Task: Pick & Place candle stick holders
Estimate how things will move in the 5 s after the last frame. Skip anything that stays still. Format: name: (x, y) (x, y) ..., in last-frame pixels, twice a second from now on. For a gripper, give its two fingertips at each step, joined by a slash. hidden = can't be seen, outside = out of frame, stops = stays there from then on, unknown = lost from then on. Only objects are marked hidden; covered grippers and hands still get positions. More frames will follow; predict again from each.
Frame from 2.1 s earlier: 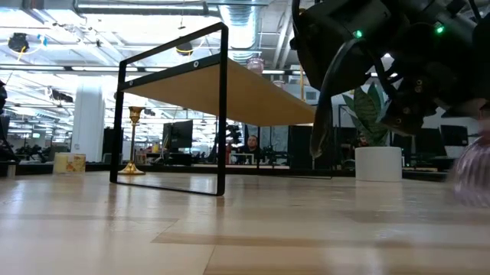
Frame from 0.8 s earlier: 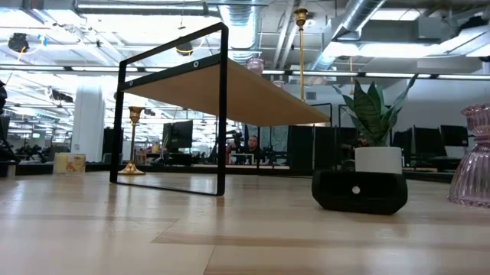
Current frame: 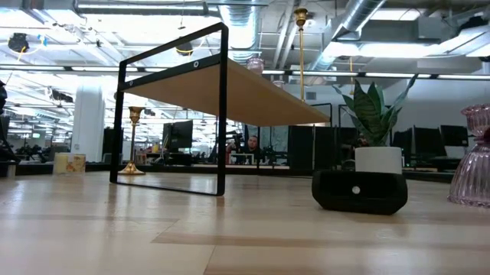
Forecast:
pink ribbed glass holder: (482, 157) (462, 155) (439, 134) (370, 65) (270, 7) (234, 20) (196, 40) (197, 41) (197, 47) stops
robot's left gripper: outside outside outside outside outside outside outside outside outside (144, 23)/(153, 9) (87, 92)/(103, 89)
robot's right gripper: outside (436, 146)/(445, 152) (424, 137)/(432, 143) (359, 30)/(364, 39) outside (222, 2)/(226, 8) (189, 25)/(194, 30) (189, 33)/(194, 39) (188, 37)/(200, 49) outside outside

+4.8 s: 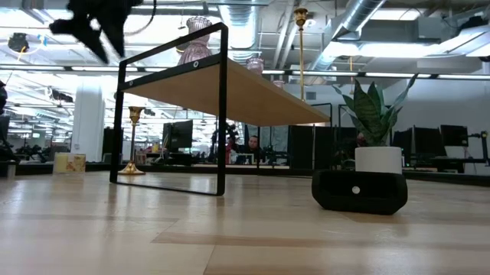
yellow candle in glass jar: (70, 163) (70, 163) (70, 163) (81, 152) (92, 140) (103, 128) (130, 89) (153, 60) (159, 56) (161, 63) (161, 66)
robot's left gripper: (108, 63)/(122, 57) (76, 117)/(100, 115) (66, 143)/(95, 143) (62, 161)/(90, 163) (64, 167)/(83, 168) (94, 136)/(112, 130) (138, 51)/(146, 31) (146, 72)/(155, 50) (154, 67)/(160, 42) (155, 79)/(163, 53) (156, 84)/(165, 53)

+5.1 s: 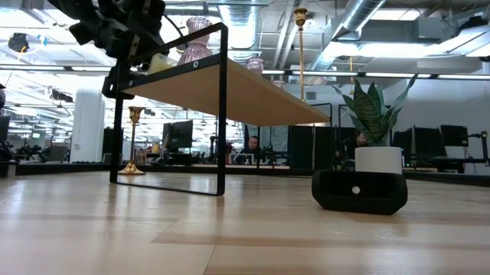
robot's left gripper: (155, 85)/(166, 53) (148, 88)/(160, 55) (144, 82)/(155, 48) (137, 88)/(148, 55) (149, 51)/(154, 17) (168, 9)/outside (130, 68)/(145, 59) (135, 90)/(149, 85) (126, 106)/(141, 101) (128, 124)/(144, 119) (139, 129)/(146, 127)

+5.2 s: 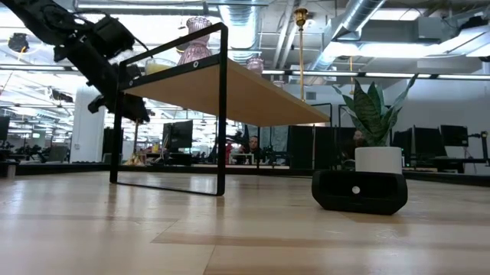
gold candlestick holder: (136, 136) hidden hidden (257, 21) (261, 40) (264, 46) stops
robot's left gripper: (142, 123)/(147, 122) (148, 35)/(152, 32) outside outside (272, 24)/(277, 18) (272, 31)/(277, 26) (274, 35)/(280, 29) (273, 39)/(282, 29) (243, 23)/(254, 5) outside outside

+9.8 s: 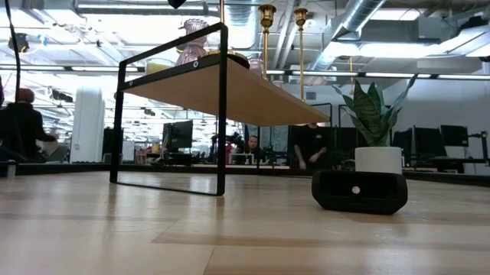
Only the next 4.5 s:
robot's left gripper: outside outside outside outside outside outside outside outside (99, 28)/(99, 28) (71, 31)/(71, 31)
robot's right gripper: outside outside outside outside outside outside outside (413, 11)/(413, 11) (408, 34)/(408, 34) (392, 58)/(392, 58)

